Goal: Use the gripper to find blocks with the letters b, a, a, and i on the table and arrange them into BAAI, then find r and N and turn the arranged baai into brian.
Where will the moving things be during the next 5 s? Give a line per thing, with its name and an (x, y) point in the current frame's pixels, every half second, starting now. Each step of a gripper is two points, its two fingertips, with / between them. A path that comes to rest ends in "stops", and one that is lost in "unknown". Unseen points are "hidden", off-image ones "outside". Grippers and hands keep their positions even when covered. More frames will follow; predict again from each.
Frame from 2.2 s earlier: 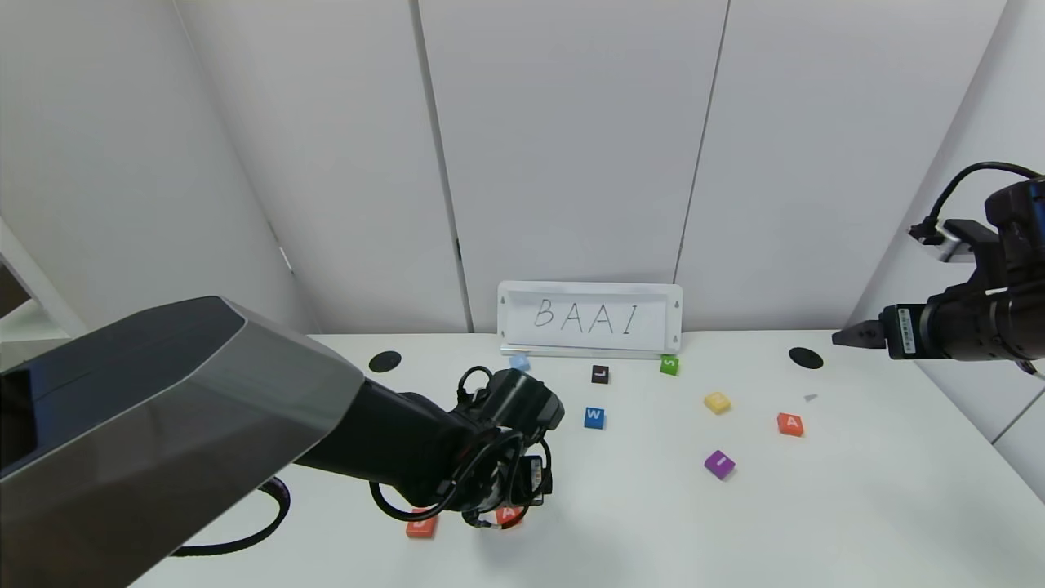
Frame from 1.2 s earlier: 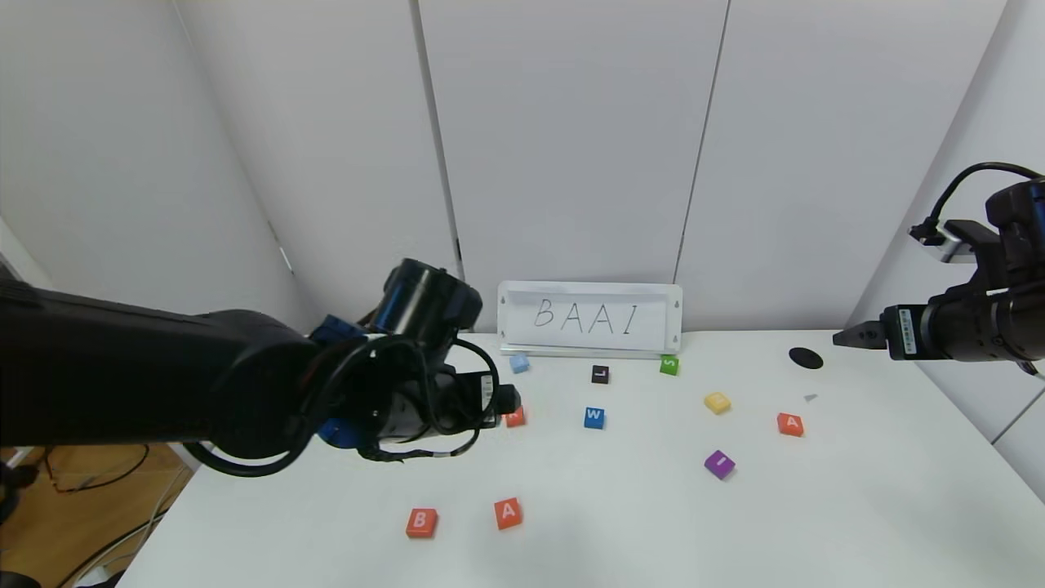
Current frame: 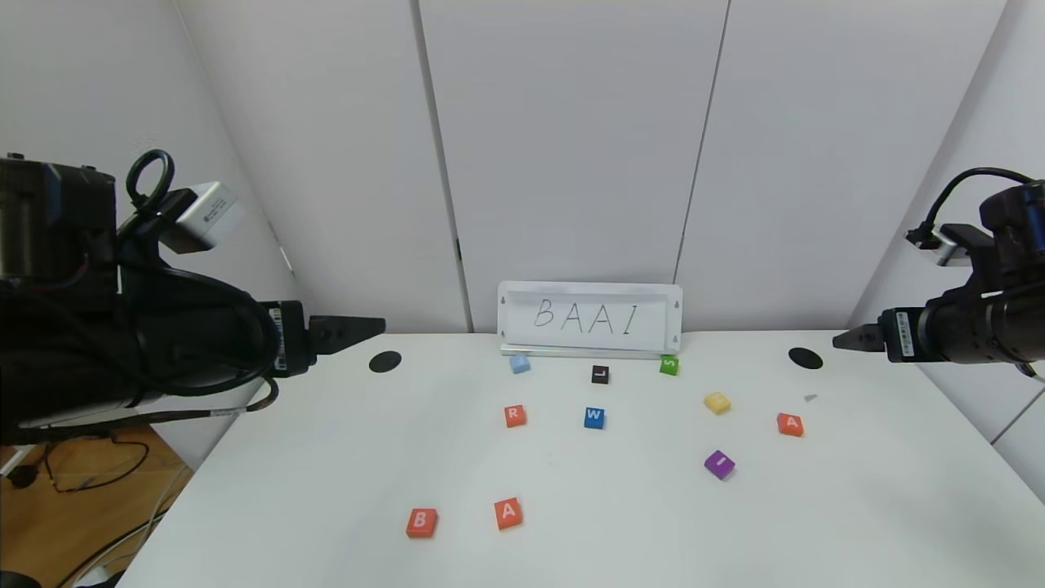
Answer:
robot's left gripper: (299, 326)/(382, 323) (285, 316)/(364, 310) (287, 322)/(365, 318) stops
robot's right gripper: (846, 348)/(932, 349) (846, 350)/(932, 354) (832, 357)/(918, 363) (803, 375)/(882, 384) (782, 392)/(854, 404) (772, 407)/(841, 419) (769, 418)/(838, 430) (769, 423)/(838, 435) (768, 422)/(836, 435) (768, 422)/(836, 436) (781, 427)/(822, 435)

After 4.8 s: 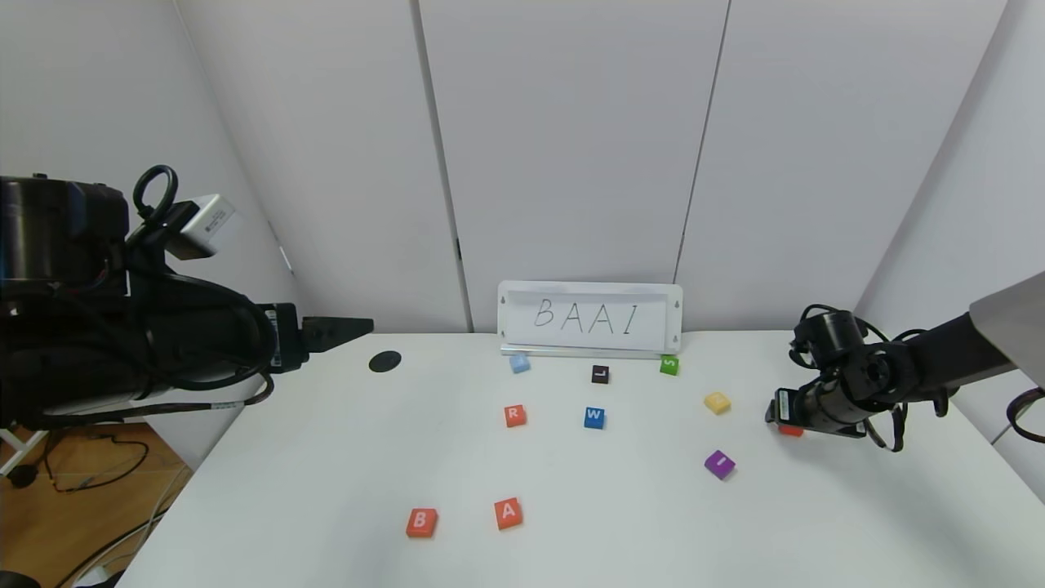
red letter A block: (790, 425) (797, 426) (797, 421) (798, 401) hidden hidden hidden hidden hidden hidden hidden
robot's right gripper: (773, 425)/(831, 436) (792, 429)/(811, 433) (791, 425)/(811, 429) (794, 403)/(815, 407) (770, 387)/(792, 389) (718, 401)/(740, 400) (681, 433)/(702, 431) (650, 460)/(672, 458) (623, 480)/(644, 478) (600, 488)/(621, 485) (589, 499)/(610, 496)

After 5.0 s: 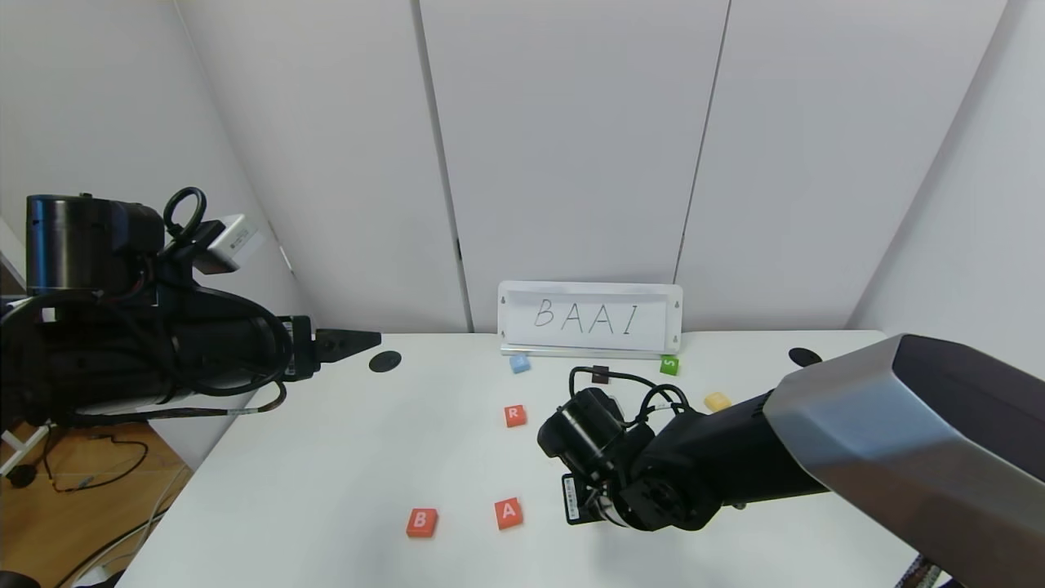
robot's right gripper: (589, 499)/(610, 496) (590, 503)/(611, 500) (589, 503)/(610, 501) (586, 505)/(607, 502) (588, 508)/(609, 506) (580, 510)/(615, 506) (569, 510)/(626, 504) (571, 499)/(637, 493) (589, 480)/(659, 476) (617, 466)/(692, 470) (656, 456)/(734, 477)

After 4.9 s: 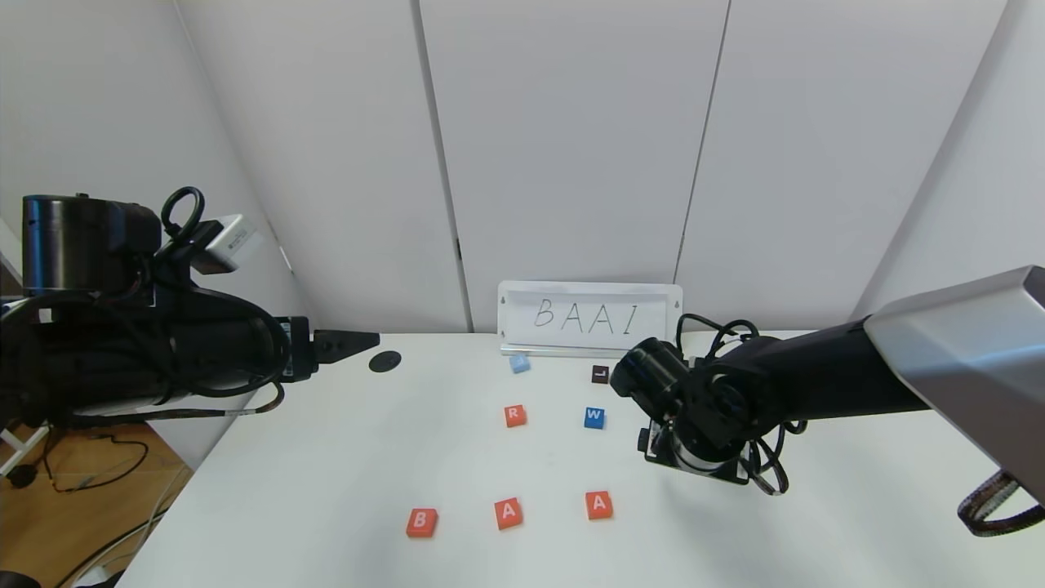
robot's right gripper: (652, 456)/(729, 474) (677, 452)/(753, 485) (693, 444)/(766, 485) (693, 446)/(764, 489) (694, 442)/(762, 486) (696, 446)/(762, 489) (697, 450)/(763, 493) (702, 455)/(755, 489) (718, 465)/(737, 478) (718, 465)/(738, 478) (717, 457)/(739, 468)

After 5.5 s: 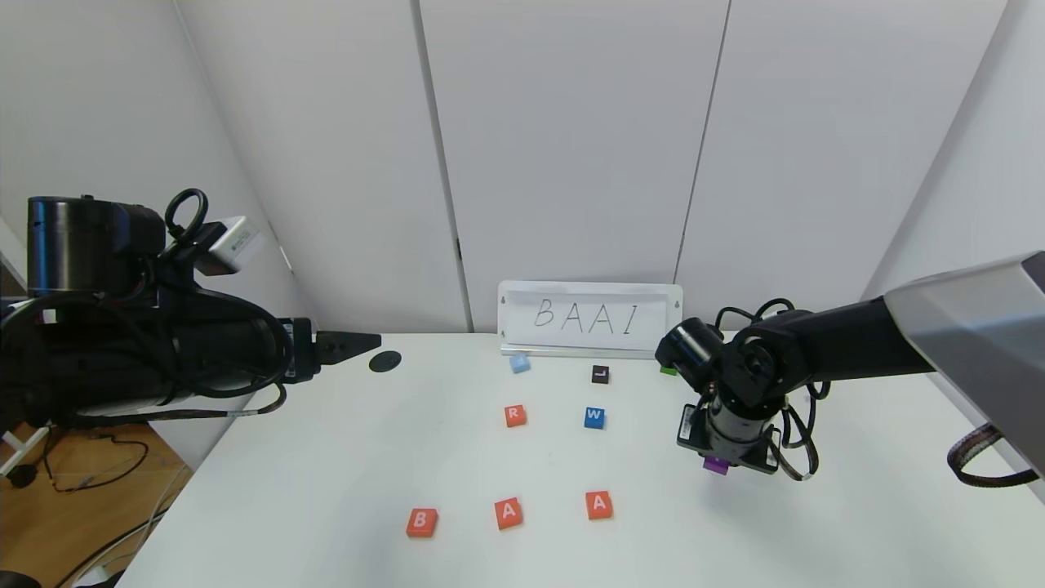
purple letter I block: (717, 461) (706, 466) (695, 469) (687, 472) (686, 480) (686, 487) (685, 489) stops
robot's right gripper: (709, 461)/(731, 468) (693, 467)/(716, 472) (685, 474)/(707, 477) (676, 472)/(697, 473) (674, 487)/(696, 486) (675, 492)/(696, 491) (673, 494)/(694, 494) (675, 497)/(696, 496) (675, 499)/(696, 498) (674, 499)/(695, 499) (658, 500)/(710, 499)

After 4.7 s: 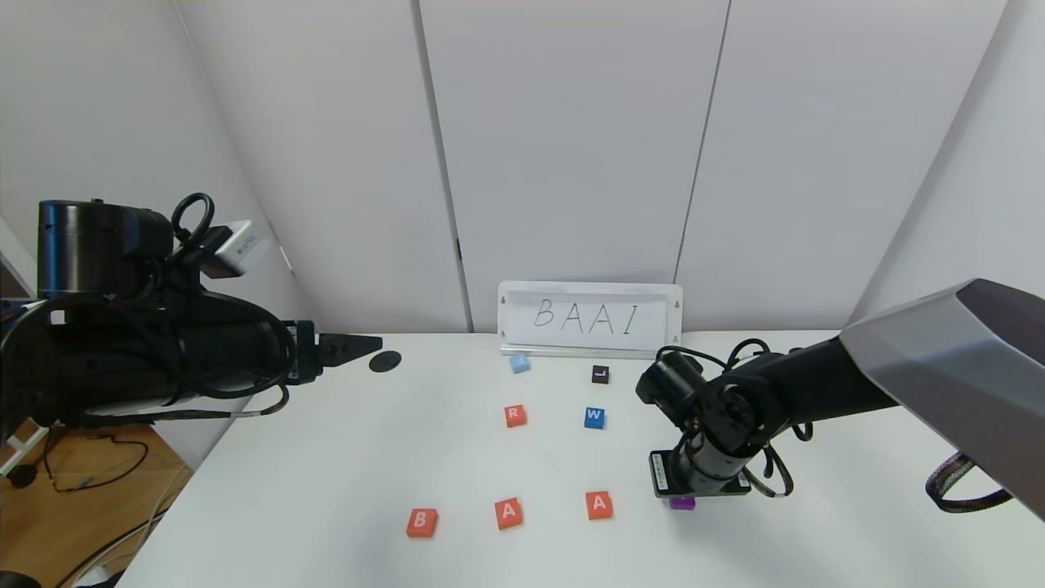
robot's left gripper: (303, 343)/(376, 342) (302, 343)/(376, 342) (302, 342)/(376, 341) (301, 342)/(375, 341) (300, 341)/(374, 341) (298, 341)/(373, 341) (278, 341)/(357, 346) (165, 387)/(263, 412) outside outside outside
robot's right gripper: (665, 500)/(704, 499) (654, 499)/(713, 498) (653, 487)/(719, 486) (660, 465)/(731, 462) (680, 434)/(752, 427) (723, 392)/(799, 382) (803, 361)/(892, 348) (969, 360)/outside outside stops

